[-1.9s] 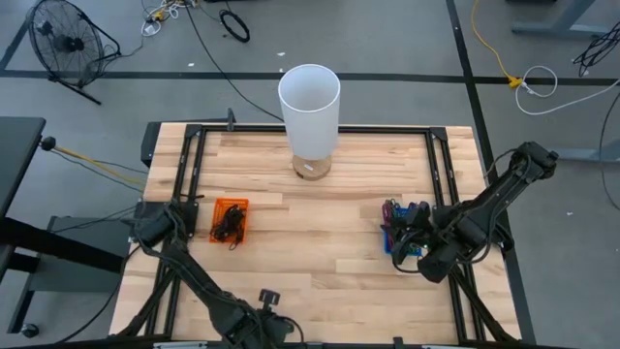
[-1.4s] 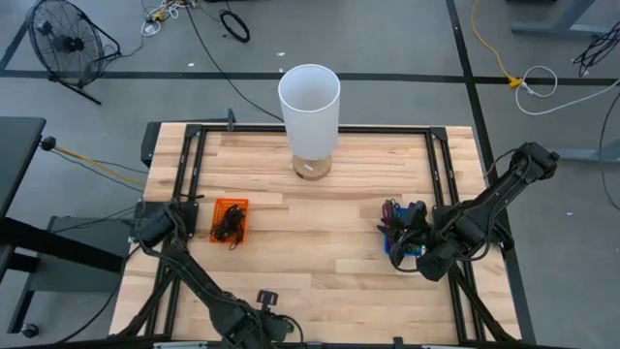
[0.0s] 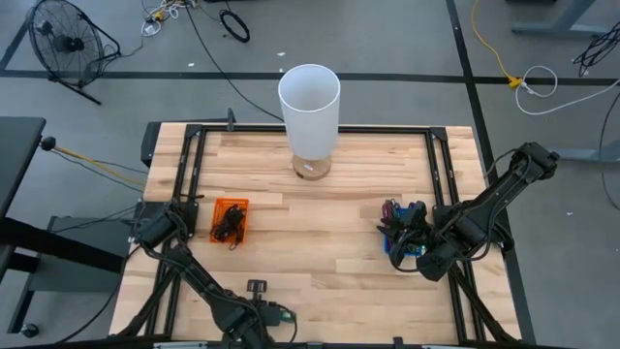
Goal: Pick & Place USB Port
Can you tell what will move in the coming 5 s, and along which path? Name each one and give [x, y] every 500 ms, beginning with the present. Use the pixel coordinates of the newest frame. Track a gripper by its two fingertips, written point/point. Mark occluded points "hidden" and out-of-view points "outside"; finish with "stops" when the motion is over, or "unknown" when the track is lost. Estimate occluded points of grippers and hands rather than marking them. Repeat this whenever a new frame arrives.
green bundled USB cable: [270, 312] [299, 284] [328, 262] [344, 258] [353, 258] [358, 252] [370, 243] [387, 235] [400, 228] stops
robot's left gripper: [264, 313]/[264, 314] [289, 281]/[290, 282] [326, 261]/[326, 263] [341, 251]/[341, 252] [350, 257]/[350, 258] [356, 256]/[355, 260] [351, 248]/[350, 257] [337, 246]/[337, 253] stops
robot's right gripper: [377, 227]/[381, 221] [377, 227]/[381, 221] [364, 236]/[367, 229] [360, 260]/[359, 250] [358, 260]/[357, 249] [355, 256]/[355, 254] [361, 245]/[361, 244] [383, 229]/[383, 228] [395, 220]/[395, 220] stops

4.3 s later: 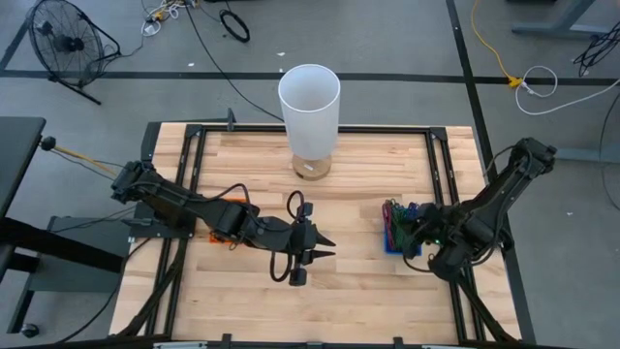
robot's left gripper: [335, 246]/[334, 253] [334, 246]/[334, 253] [334, 246]/[334, 253] [334, 246]/[333, 253] [334, 246]/[333, 253] [332, 239]/[331, 247] [305, 195]/[307, 202] [268, 194]/[269, 200] [250, 195]/[250, 201] stops
robot's right gripper: [398, 223]/[398, 222] [398, 222]/[398, 222] [396, 225]/[397, 224] [400, 225]/[400, 225] [395, 225]/[399, 222] [388, 220]/[392, 215] [372, 226]/[375, 218] [372, 215]/[375, 209] [392, 210]/[391, 203] [390, 202]/[389, 196] [389, 215]/[387, 210]

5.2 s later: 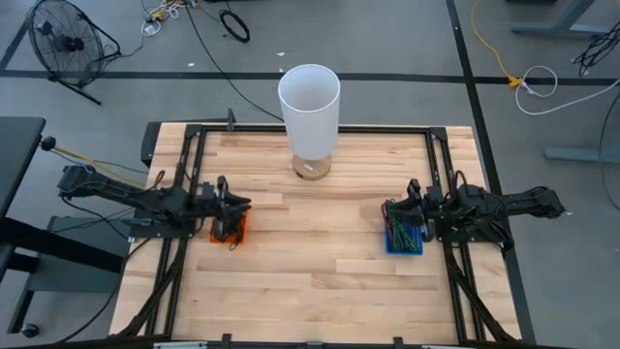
robot's left gripper: [251, 200]/[251, 206] [252, 201]/[252, 206] [252, 201]/[252, 206] [251, 193]/[252, 198] [239, 172]/[240, 177] [240, 201]/[238, 206] [243, 206]/[242, 211] stops

